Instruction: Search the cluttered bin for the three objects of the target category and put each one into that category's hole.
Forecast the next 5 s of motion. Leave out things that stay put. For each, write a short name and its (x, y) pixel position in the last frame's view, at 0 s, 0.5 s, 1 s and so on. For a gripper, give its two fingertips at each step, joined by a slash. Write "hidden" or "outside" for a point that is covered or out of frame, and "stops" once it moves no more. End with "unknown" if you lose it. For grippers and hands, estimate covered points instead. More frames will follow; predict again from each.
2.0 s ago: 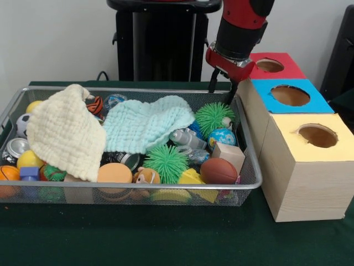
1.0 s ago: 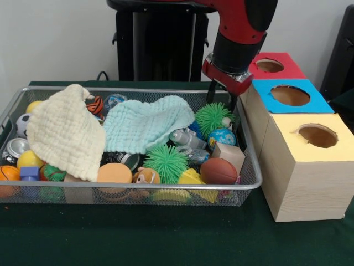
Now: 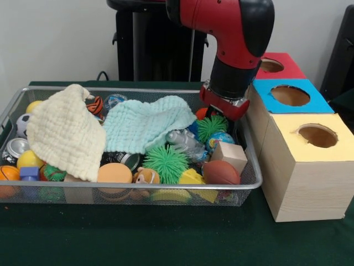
green spiky puffer ball: (215, 130) (212, 130) (212, 131) (215, 127) (221, 114) (228, 106) (230, 101) (220, 94) (187, 91) (196, 76) (225, 61)
gripper: (219, 138)/(205, 129) (216, 139)/(206, 133) (211, 136)/(211, 136) (216, 128)/(216, 128) (224, 108)/(224, 108) (230, 100)/(230, 100) (233, 94)/(233, 94) (226, 84)/(226, 84) (181, 82)/(181, 82) (202, 66)/(202, 66) (229, 51)/(229, 51)

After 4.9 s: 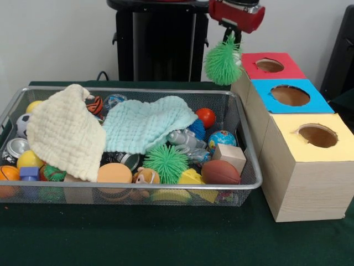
green spiky puffer ball: (223, 63) (233, 52) (248, 43) (265, 41) (270, 44) (267, 51) (266, 54) (272, 55) (277, 56) (274, 59) (270, 60)
gripper: (225, 54)/(225, 54) (235, 44)/(235, 44) (250, 36)/(250, 36) (267, 33)/(267, 33) (272, 38)/(272, 38) (268, 45)/(268, 45) (268, 50)/(268, 50) (276, 56)/(276, 56) (285, 62)/(285, 62) (280, 65)/(280, 65) (272, 65)/(272, 65)

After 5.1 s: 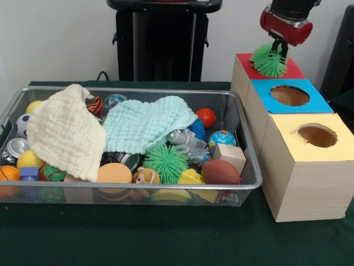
gripper: (271, 64)/(271, 64) (265, 63)/(265, 63) (264, 67)/(264, 67) (269, 70)/(256, 62) (270, 70)/(256, 62) (276, 65)/(262, 57) (278, 59)/(264, 52) (277, 59)/(263, 52) (279, 56)/(264, 50) (285, 32)/(270, 25) (282, 19)/(267, 13)

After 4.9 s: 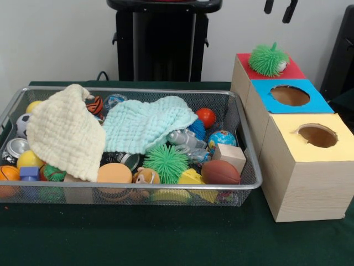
gripper: (282, 19)/(267, 13) (281, 19)/(266, 13) (281, 19)/(266, 13) (281, 19)/(266, 13) (279, 25)/(264, 18) (270, 35)/(256, 27) (263, 42)/(250, 34) (263, 47)/(250, 38) (264, 52)/(250, 43) (265, 56)/(251, 47) (281, 52)/(266, 45)

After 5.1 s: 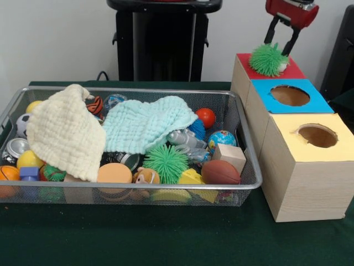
gripper: (283, 52)/(268, 44) (292, 51)/(276, 44) (281, 59)/(266, 52) (278, 62)/(264, 55) (277, 62)/(263, 56) (272, 59)/(267, 56) (267, 58)/(267, 58) (273, 49)/(273, 49) (297, 8)/(297, 8) outside outside

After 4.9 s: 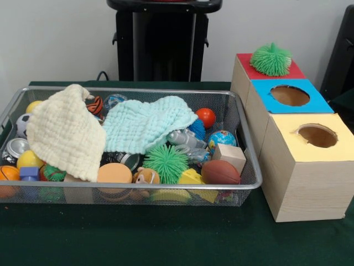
gripper: outside (271, 12)/(271, 12) (254, 32)/(254, 32) (249, 47)/(249, 47) (265, 49)/(265, 49) (294, 36)/(294, 36) (300, 44)/(284, 36) (279, 57)/(263, 49) (263, 72)/(249, 64) (285, 71)/(269, 64) (299, 64)/(282, 58)

